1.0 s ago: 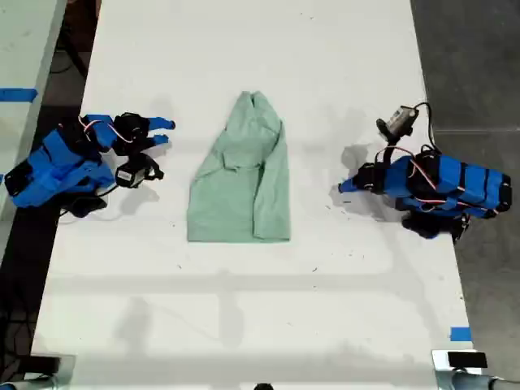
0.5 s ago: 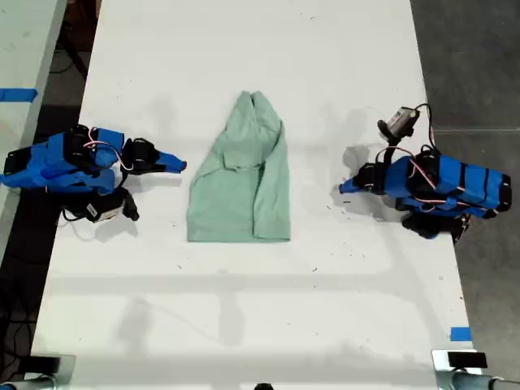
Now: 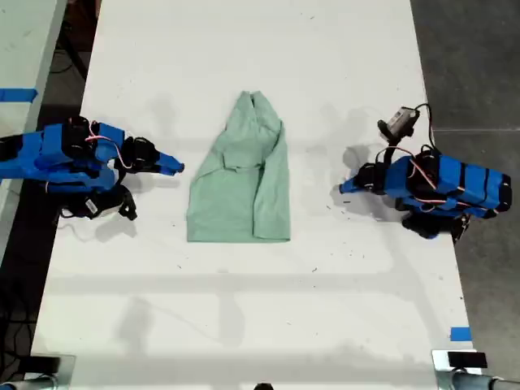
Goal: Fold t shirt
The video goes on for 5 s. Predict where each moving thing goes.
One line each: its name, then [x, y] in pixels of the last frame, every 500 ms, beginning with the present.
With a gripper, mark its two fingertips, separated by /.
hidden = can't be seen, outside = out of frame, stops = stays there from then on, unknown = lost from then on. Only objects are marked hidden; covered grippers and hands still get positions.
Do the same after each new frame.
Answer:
robot's left gripper: [180, 171]/[182, 170] [186, 201]/[196, 201] [196, 197]/[201, 197] [218, 183]/[218, 183] [251, 198]/[259, 199] [248, 161]/[257, 161] [219, 133]/[219, 133] [186, 163]/[186, 163] stops

